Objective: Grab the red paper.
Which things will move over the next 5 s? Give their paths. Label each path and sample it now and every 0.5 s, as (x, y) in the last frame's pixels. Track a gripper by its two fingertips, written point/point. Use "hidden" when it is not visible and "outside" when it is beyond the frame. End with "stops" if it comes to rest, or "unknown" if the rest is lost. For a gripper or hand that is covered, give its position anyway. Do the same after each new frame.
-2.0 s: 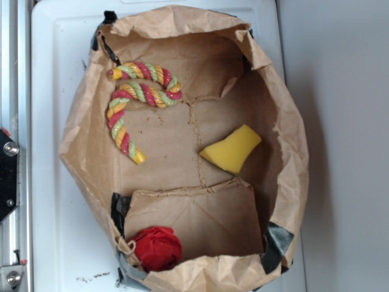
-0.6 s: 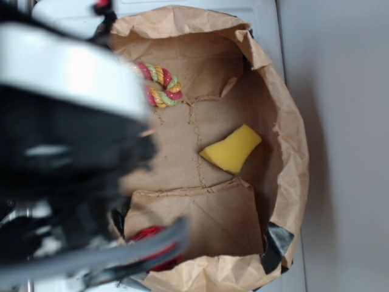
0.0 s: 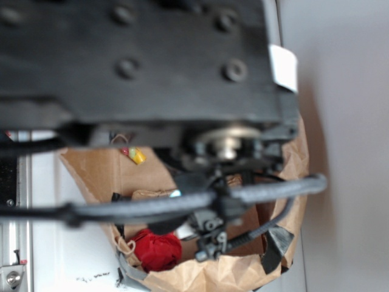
black robot gripper: (131, 160)/(175, 195) (139, 160)/(181, 191) (139, 161)/(183, 191) (140, 162)/(184, 190) (140, 163)/(185, 190) (141, 168)/(186, 192) (150, 184)/(194, 203) (150, 196)/(192, 215) (148, 213)/(190, 233) (140, 233)/(181, 255) (138, 238)/(178, 261)

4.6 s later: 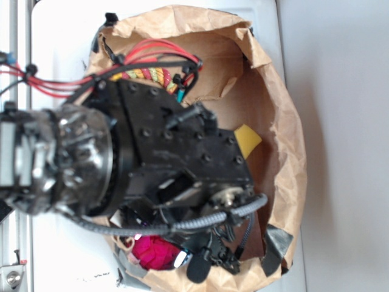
crumpled red paper: (156, 248) (157, 250) (157, 252) (159, 253) (167, 254) (172, 254) (172, 255) hidden (154, 248) (157, 246) (159, 245)
black robot gripper: (138, 237)/(179, 259) (139, 238)/(178, 262) (139, 239)/(177, 264) (142, 240)/(179, 265) (152, 242)/(187, 264) (161, 244)/(192, 262) (168, 251)/(188, 263) (155, 251)/(173, 262) (143, 232)/(161, 244) (139, 216)/(164, 233) (143, 207)/(177, 230)

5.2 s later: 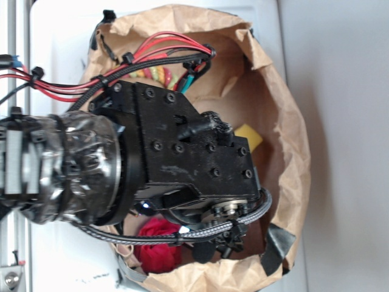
crumpled red paper: (159, 245) (161, 251) (166, 256) (173, 257) (174, 257) (168, 258) (161, 255) (162, 239) hidden hidden hidden
black robot gripper: (146, 206)/(183, 231) (150, 227)/(187, 251) (154, 244)/(188, 266) (160, 251)/(185, 269) (164, 254)/(183, 268) (160, 252)/(177, 264) (154, 246)/(171, 258) (156, 228)/(174, 241) (158, 207)/(177, 220) (156, 195)/(176, 209) (147, 181)/(168, 195)

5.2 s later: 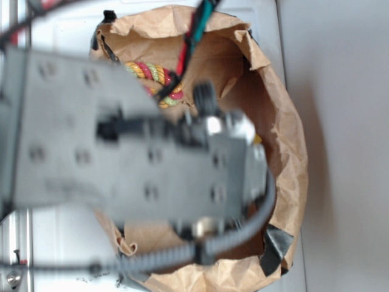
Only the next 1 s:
crumpled red paper: hidden (145, 159) (187, 161)
black robot gripper: (143, 175)/(165, 189) (142, 155)/(163, 170) (187, 150)/(208, 167)

